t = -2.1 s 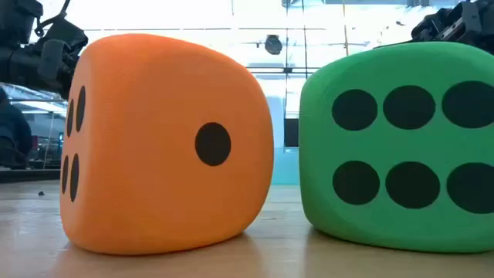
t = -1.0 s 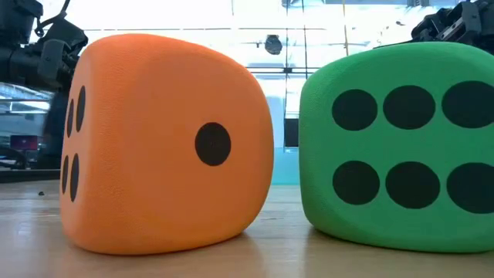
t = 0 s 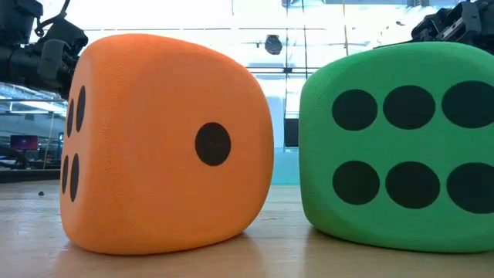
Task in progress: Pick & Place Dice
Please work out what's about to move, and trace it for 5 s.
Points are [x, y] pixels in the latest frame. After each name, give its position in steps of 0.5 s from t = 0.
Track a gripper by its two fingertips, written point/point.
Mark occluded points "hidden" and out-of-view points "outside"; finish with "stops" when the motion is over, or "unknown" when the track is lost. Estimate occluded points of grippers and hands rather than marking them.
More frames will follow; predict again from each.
robot's left gripper: [134, 91]/[133, 90] [134, 91]/[133, 90] [134, 91]/[133, 90] [135, 84]/[134, 83] [137, 60]/[136, 59] [138, 59]/[137, 57] [139, 53]/[138, 51] [145, 42]/[145, 41] [163, 42]/[163, 42] [163, 56]/[163, 55] [162, 56]/[162, 54]
robot's right gripper: [374, 76]/[374, 76] [374, 75]/[374, 75] [374, 75]/[374, 75] [374, 75]/[374, 75] [374, 65]/[374, 65] [373, 73]/[373, 73] [371, 84]/[371, 84] [363, 86]/[363, 86] [358, 87]/[358, 87] [332, 77]/[332, 77] [348, 61]/[354, 65]

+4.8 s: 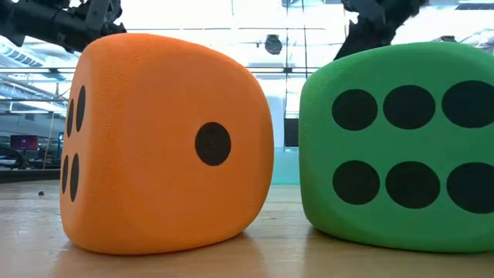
robot's right gripper: [337, 70]/[339, 72] [350, 66]/[367, 81] [356, 101]/[371, 109] [358, 122]/[374, 126] [362, 142]/[378, 145] [358, 141]/[370, 145] [361, 141]/[360, 143] [363, 165]/[353, 159] [392, 180]/[376, 177] [347, 118]/[340, 128] [320, 98]/[320, 103]

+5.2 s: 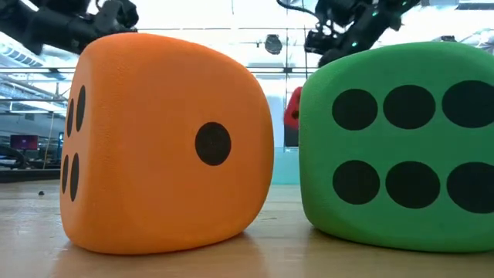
small red die: [307, 111] [295, 131] [293, 133] [293, 129] [293, 127] [299, 127] [290, 154] [287, 161] stops
robot's left gripper: [179, 68]/[179, 66] [244, 75]/[244, 74] [289, 98]/[289, 97] [284, 110]/[284, 110] [278, 116]/[279, 115] [276, 123]/[277, 123] [282, 96]/[282, 96] [260, 79]/[260, 79] [186, 20]/[186, 20] [165, 55]/[165, 55] [164, 56]/[164, 56]
robot's right gripper: [304, 107]/[305, 107] [294, 136]/[291, 128] [292, 135]/[288, 127] [287, 132]/[281, 122] [285, 124]/[283, 116] [289, 126]/[287, 120] [278, 113]/[275, 112] [289, 91]/[287, 93] [321, 32]/[317, 49] [337, 74]/[337, 75] [338, 79]/[338, 79]

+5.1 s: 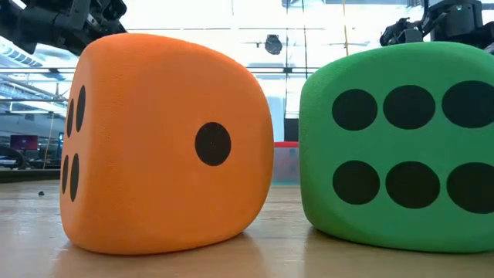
robot's left gripper: [164, 56]/[164, 55] [163, 60]/[162, 60] [163, 61]/[162, 60] [162, 61]/[162, 60] [168, 39]/[167, 38] [165, 52]/[165, 52] [163, 61]/[162, 60] [163, 61]/[162, 60] stops
robot's right gripper: [338, 79]/[338, 80] [341, 77]/[340, 78] [331, 71]/[331, 71] [320, 34]/[320, 34] [352, 11]/[352, 11] [416, 18]/[397, 39] outside/[404, 4] outside/[484, 32] outside outside/[484, 107] outside/[456, 164]

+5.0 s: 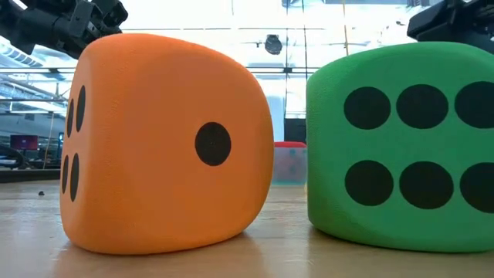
small red die: [287, 161] [287, 161] [287, 161] [287, 161] [287, 161] [287, 161] [287, 161] [287, 161] [287, 161] [297, 162] [315, 162]
small purple die: hidden hidden hidden [291, 68] [272, 91] [257, 111] [258, 112] [257, 111] [257, 111] [259, 130] [260, 160]
robot's left gripper: [163, 65]/[162, 64] [162, 65]/[162, 64] [163, 65]/[162, 64] [168, 56]/[168, 55] [202, 73]/[202, 73] [251, 78]/[251, 78] [260, 101]/[260, 101] [255, 110]/[255, 110] [253, 112]/[253, 112] [236, 138]/[236, 138] [233, 122]/[233, 122]
robot's right gripper: outside/[456, 164] outside/[451, 191] [461, 166]/[394, 151] [301, 84]/[291, 83] [248, 122]/[246, 120] [244, 124]/[243, 124] [246, 126]/[244, 125] [245, 114]/[242, 119] [243, 104]/[240, 114] [239, 86]/[236, 99] [245, 71]/[243, 85]

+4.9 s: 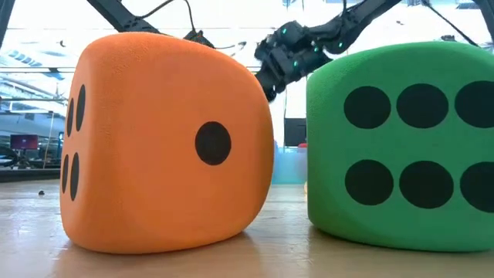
robot's left gripper: [236, 131]/[236, 131] [196, 75]/[196, 74] [163, 81]/[163, 81] [157, 98]/[156, 98] [154, 91]/[153, 91] [139, 92]/[139, 92] [128, 90]/[128, 89] [124, 89]/[123, 88] [164, 128]/[163, 128] [210, 132]/[210, 132] [208, 129]/[207, 129]
robot's right gripper: [242, 86]/[240, 99] [287, 33]/[284, 46] [326, 53]/[325, 53] [338, 65]/[337, 66] [339, 63]/[339, 63] [308, 67]/[308, 67] [268, 85]/[268, 85] [244, 93]/[244, 93] [253, 93]/[253, 93] [256, 97]/[256, 97] [266, 114]/[266, 114]

